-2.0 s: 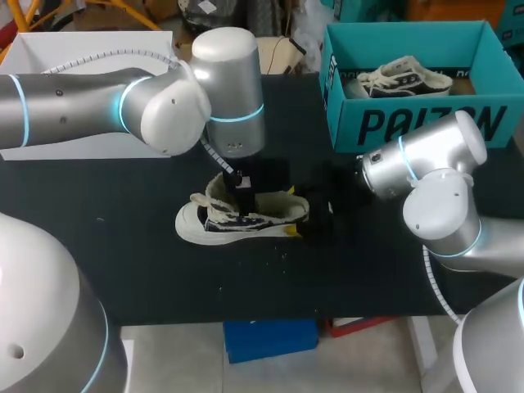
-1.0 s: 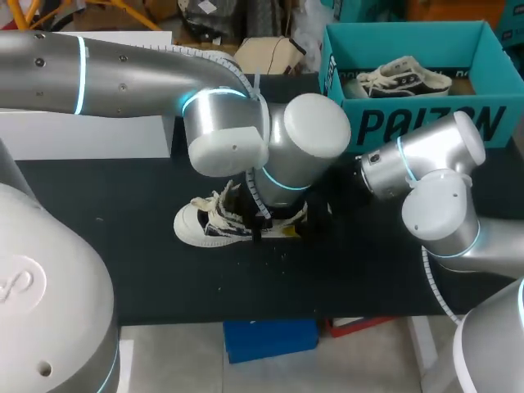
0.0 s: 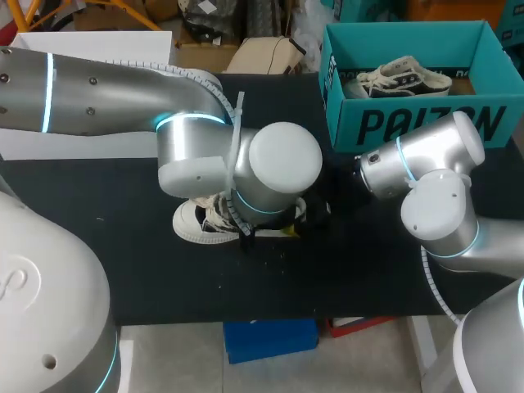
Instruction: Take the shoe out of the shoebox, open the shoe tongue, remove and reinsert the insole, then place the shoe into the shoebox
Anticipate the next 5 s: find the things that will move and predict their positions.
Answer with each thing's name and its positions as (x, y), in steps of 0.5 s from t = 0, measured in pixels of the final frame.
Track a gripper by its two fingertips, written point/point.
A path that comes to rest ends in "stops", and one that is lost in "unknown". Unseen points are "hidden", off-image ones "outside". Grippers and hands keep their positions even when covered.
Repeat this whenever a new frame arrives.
blue and white insole: hidden hidden hidden hidden (243, 214) (244, 210) (246, 214) (247, 213) (248, 212) (251, 209) (255, 206)
robot's left gripper: (236, 227)/(236, 227) (238, 226)/(238, 226) (240, 222)/(240, 222) (241, 221)/(241, 221) (239, 215)/(239, 215) (235, 212)/(235, 214) (253, 200)/(247, 229) (263, 189)/(255, 227) (283, 187)/(277, 215) (293, 196)/(291, 203) (297, 196)/(297, 200)

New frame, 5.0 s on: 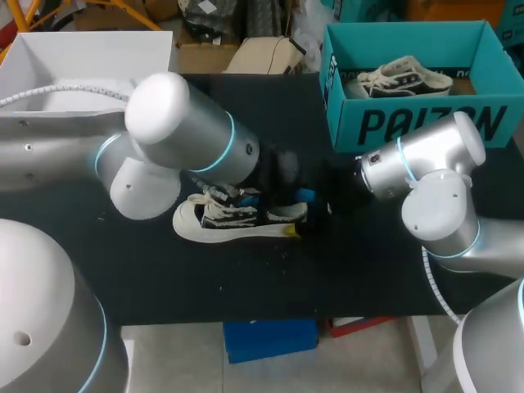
blue and white insole: (255, 206) (269, 177) (264, 172) (270, 171) (275, 157) (278, 145) (277, 135) (277, 127) stops
robot's left gripper: (297, 196)/(297, 200) (305, 154)/(305, 159) (291, 146)/(292, 150) (281, 146)/(282, 150) (280, 121)/(281, 125) (276, 98)/(276, 101) (280, 88)/(280, 91) (281, 79)/(281, 82) stops
robot's right gripper: (282, 232)/(282, 205) (282, 232)/(282, 205) (282, 232)/(282, 205) (282, 232)/(282, 205) (282, 232)/(282, 205) (282, 232)/(282, 205) (282, 232)/(282, 205) (282, 232)/(282, 205) (291, 227)/(290, 194) (295, 224)/(290, 190) (297, 225)/(290, 191)

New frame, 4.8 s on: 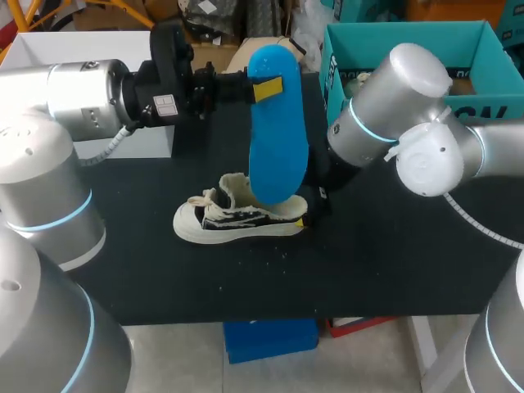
robot's right gripper: (296, 225)/(290, 191) (297, 224)/(292, 192) (296, 223)/(291, 191) (295, 223)/(290, 191) (289, 218)/(285, 187) (290, 221)/(285, 190) (288, 224)/(285, 194) (288, 231)/(285, 201) (295, 225)/(291, 193) (286, 194)/(281, 173) (269, 199)/(260, 178)

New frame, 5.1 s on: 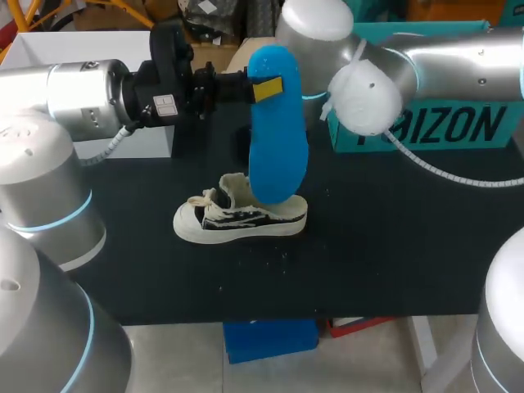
black and white canvas sneaker: (240, 213) (240, 213) (240, 213) (240, 213) (241, 211) (245, 208) (253, 185) (258, 171) (259, 166) (262, 168) (265, 172)
robot's right gripper: (267, 200)/(257, 178) (256, 211)/(248, 190) (249, 209)/(245, 195) (250, 205)/(247, 193) (249, 196)/(249, 196) (250, 196)/(250, 196) (262, 166)/(262, 166) (268, 153)/(269, 153) (265, 156)/(266, 156) (273, 160)/(273, 160) (272, 165)/(275, 165)

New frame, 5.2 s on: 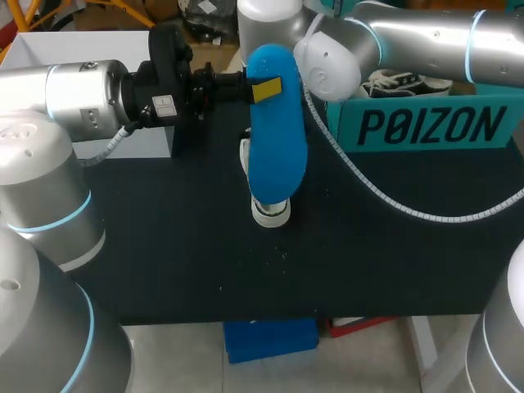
blue and white insole: (277, 128) (277, 128) (277, 128) (283, 127) (290, 138) (299, 158) (300, 166) (289, 168) (269, 173) (263, 176) (260, 179)
robot's left gripper: (280, 80)/(280, 83) (280, 80)/(280, 83) (280, 80)/(280, 83) (288, 88)/(288, 92) (298, 100)/(298, 106) (326, 150)/(324, 157) (321, 187)/(319, 193) (316, 207)/(313, 211) (289, 214)/(288, 218) (276, 221)/(275, 224) (280, 219)/(279, 222)
robot's right gripper: (267, 166)/(281, 165) (262, 153)/(300, 158) (268, 146)/(302, 157) (283, 123)/(307, 147) (288, 119)/(306, 147) stops

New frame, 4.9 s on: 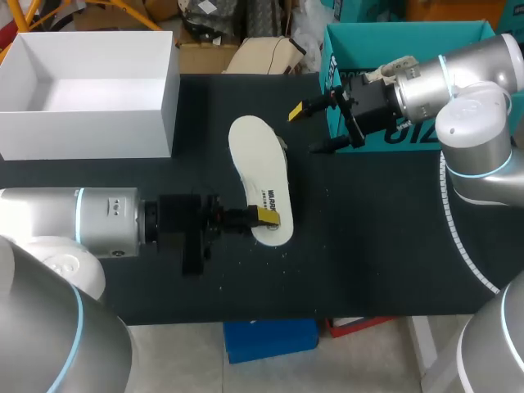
blue and white insole: (262, 179) (254, 179) (244, 174) (244, 162) (260, 150) stops
robot's left gripper: (278, 220)/(277, 223) (271, 223)/(270, 224) (257, 211)/(257, 213) (256, 197)/(256, 199) (270, 183)/(269, 185) (273, 183)/(272, 186) (273, 183)/(272, 186) (273, 183)/(272, 186) (273, 182)/(272, 185) (272, 180)/(269, 190) (256, 179)/(236, 202)
robot's right gripper: (289, 120)/(306, 148) (289, 120)/(306, 148) (289, 120)/(306, 148) (289, 120)/(306, 148) (289, 120)/(306, 148) (284, 120)/(297, 149) (269, 134)/(278, 155) (264, 147)/(269, 161) (266, 149)/(267, 151) stops

